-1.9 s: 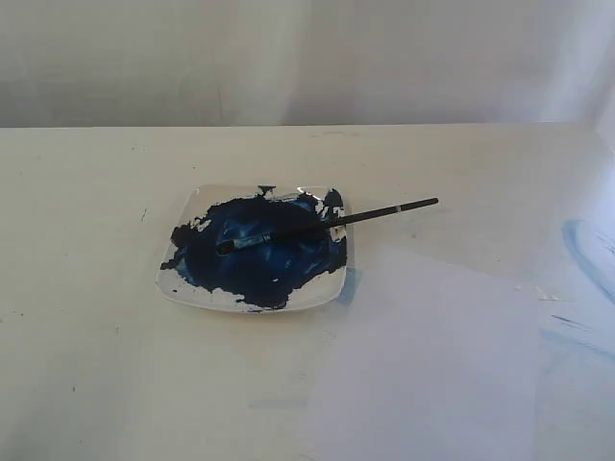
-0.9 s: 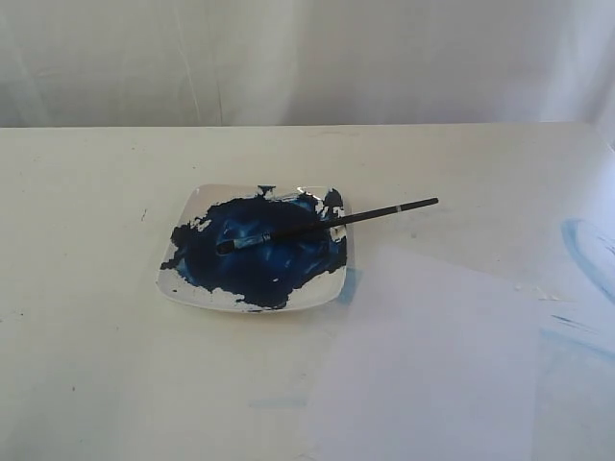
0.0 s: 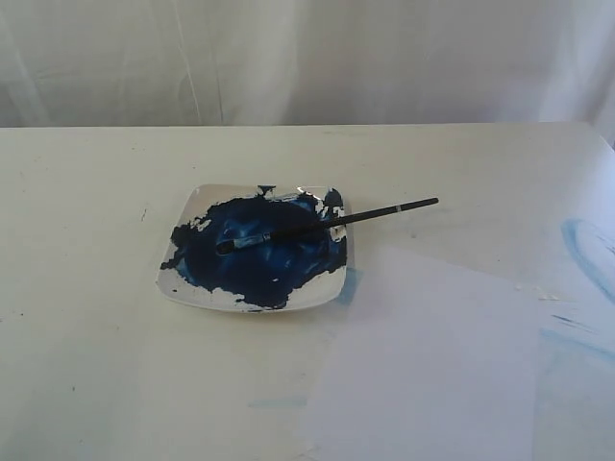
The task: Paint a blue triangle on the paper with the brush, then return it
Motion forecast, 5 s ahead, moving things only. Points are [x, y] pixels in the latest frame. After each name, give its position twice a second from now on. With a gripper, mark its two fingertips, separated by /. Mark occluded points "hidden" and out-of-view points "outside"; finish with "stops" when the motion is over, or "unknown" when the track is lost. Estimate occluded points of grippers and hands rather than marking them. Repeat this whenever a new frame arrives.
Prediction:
robot's right gripper: outside outside [396, 173]/[396, 173] [335, 183]/[335, 183] [363, 188]/[364, 188] [355, 187]/[373, 216] [365, 200]/[379, 230] [360, 196]/[373, 225] [362, 191]/[373, 221] [364, 207]/[370, 228] [366, 204]/[371, 224]

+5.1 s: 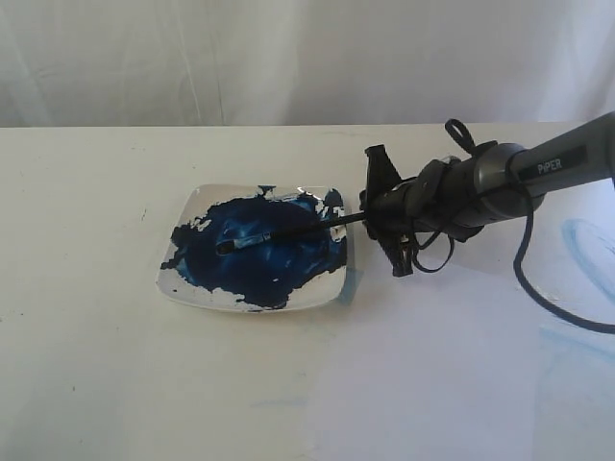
black paintbrush: [325, 225] [321, 175] [314, 108] [303, 114] [299, 121] [299, 106] [322, 43] [441, 52] [554, 184] [549, 206] [518, 163]
robot's right gripper: [367, 207]/[370, 221] [369, 160]/[371, 169] [317, 57]/[325, 59] [290, 82]/[299, 80] [283, 68]/[291, 67] [291, 85]/[299, 84] outside outside [573, 133]/[586, 135] [556, 129]/[570, 130] [531, 86]/[545, 87]

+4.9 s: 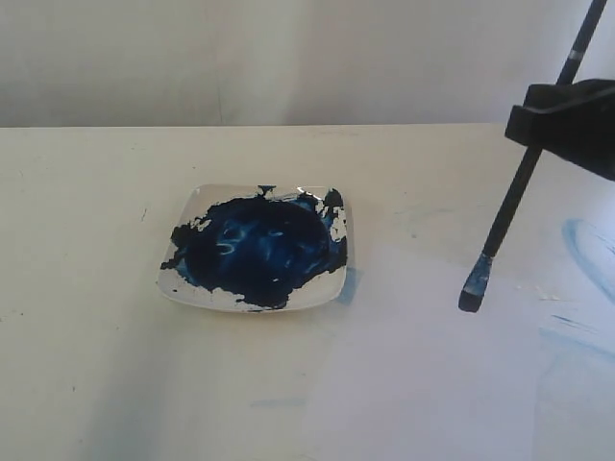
black paintbrush: [525, 171] [490, 132] [493, 146] [496, 161] [495, 177] [491, 196] [486, 214] [484, 221] [484, 221] [483, 222] [471, 237]
robot's left gripper: outside [126, 127]/[129, 128] [56, 199]/[58, 202] [309, 406]/[310, 411] [327, 404]/[328, 408] [324, 420]/[325, 424] [320, 428]/[322, 432] [322, 430]/[323, 434] stops
robot's right gripper: [530, 96]/[543, 96] [498, 54]/[510, 56] [458, 69]/[468, 68] [461, 109]/[471, 106] [470, 120]/[480, 117] [464, 156]/[474, 153] [459, 167]/[469, 165] [459, 167]/[469, 165] [459, 167]/[469, 165] [458, 168]/[468, 165] [444, 192]/[452, 191]

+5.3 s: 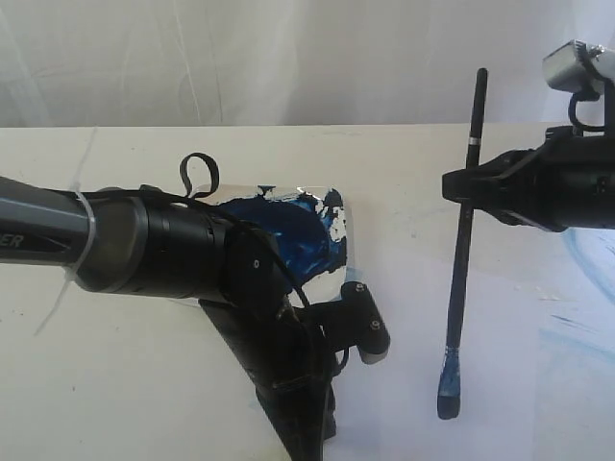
black paintbrush: [463, 246] [468, 235] [484, 203] [495, 133] [479, 120] [472, 119] [529, 96] [576, 94] [592, 55] [604, 15] [603, 76]
robot's left gripper: [323, 435]/[324, 439] [323, 435]/[324, 439] [323, 436]/[324, 440] [325, 431]/[326, 435] [344, 380]/[346, 384] [347, 373]/[349, 377] [347, 373]/[349, 376] [347, 373]/[349, 376] [347, 373]/[349, 376] [348, 370]/[349, 374] [349, 367]/[350, 371]
robot's right gripper: [439, 187]/[448, 186] [438, 192]/[447, 191] [456, 152]/[465, 150] [473, 83]/[483, 85] [493, 38]/[499, 45] [482, 30]/[487, 37] outside/[555, 5] [603, 1]/[612, 7] outside outside [585, 22]/[598, 18]

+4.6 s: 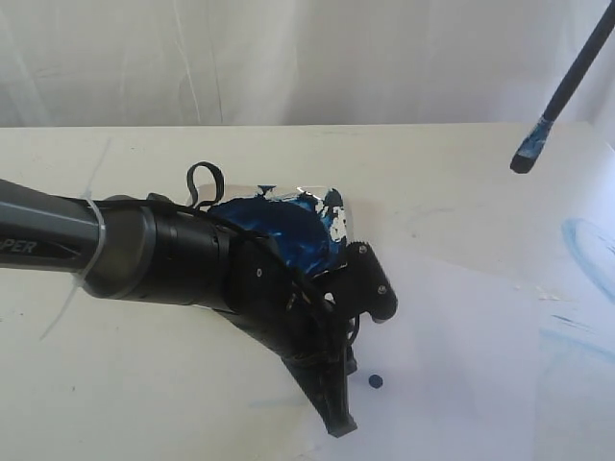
black paintbrush: [609, 17] [601, 91] [529, 149] [499, 151] [487, 156] [477, 165] [474, 172] [468, 177] [435, 189] [424, 197] [424, 201]
robot's left gripper: [348, 369]/[350, 373] [349, 367]/[350, 371] [349, 367]/[351, 370] [351, 361]/[352, 365] [351, 359]/[353, 363] [348, 369]/[350, 372] [337, 401]/[339, 405] [333, 420]/[334, 424] [324, 431]/[326, 435] stops
robot's right gripper: outside [583, 40]/[596, 35] [521, 104]/[535, 100] [468, 93]/[479, 89] [456, 121]/[461, 117] [453, 133]/[458, 129] [452, 135]/[458, 131] [449, 139]/[454, 136] [414, 151]/[418, 147] [401, 164]/[406, 159] [401, 171]/[406, 166]

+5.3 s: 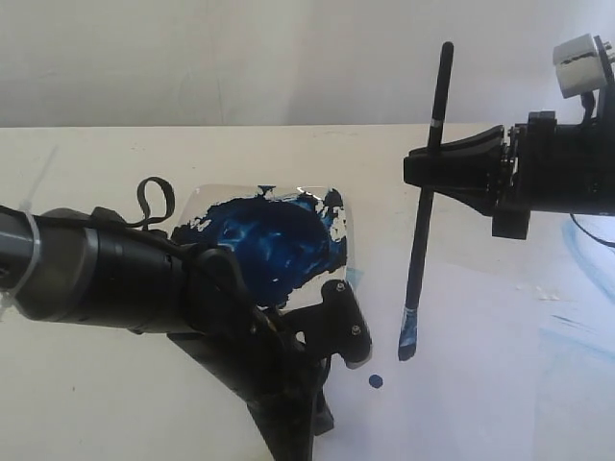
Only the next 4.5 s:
black paintbrush: [425, 204] [417, 204] [406, 214] [398, 222] [382, 232] [383, 235] [393, 235] [427, 221] [466, 198] [447, 187]
robot's right gripper: [401, 171]/[406, 166] [394, 172]/[398, 166] [383, 186]/[387, 180] [378, 181]/[382, 176] [358, 196]/[362, 190] [358, 204]/[361, 198] [365, 206]/[369, 200] [404, 188]/[410, 183] [446, 167]/[452, 163] [440, 133]/[446, 127]

